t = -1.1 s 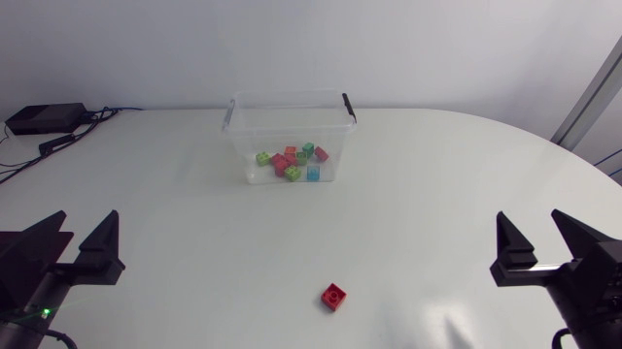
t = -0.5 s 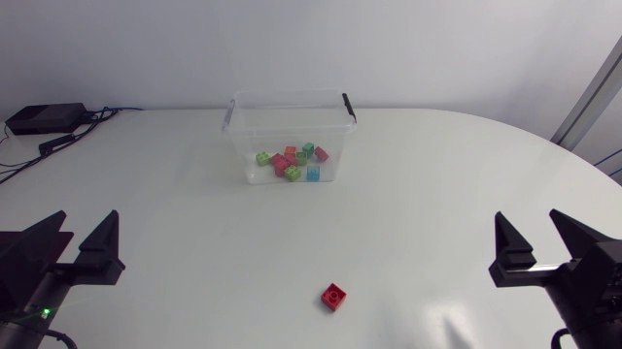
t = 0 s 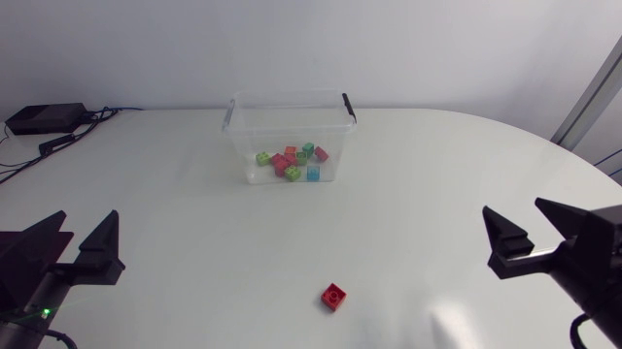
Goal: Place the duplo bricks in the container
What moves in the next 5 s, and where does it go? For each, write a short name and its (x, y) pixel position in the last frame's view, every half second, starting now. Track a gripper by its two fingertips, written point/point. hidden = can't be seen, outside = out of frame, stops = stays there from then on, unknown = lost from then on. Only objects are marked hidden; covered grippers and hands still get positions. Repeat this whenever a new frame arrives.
red duplo brick: (333, 297) (333, 297) (333, 297) (333, 297) (333, 297) (330, 296) (339, 255) (356, 186) hidden (300, 162) (301, 163)
robot's right gripper: (476, 214)/(531, 206) (380, 278)/(416, 244) (342, 316)/(372, 279) (319, 319)/(348, 284) (323, 323)/(347, 294) (330, 318)/(348, 298) (334, 312)/(344, 301) (353, 202)/(365, 197) (326, 120)/(338, 117) (358, 105)/(396, 99) (439, 129)/(494, 121)

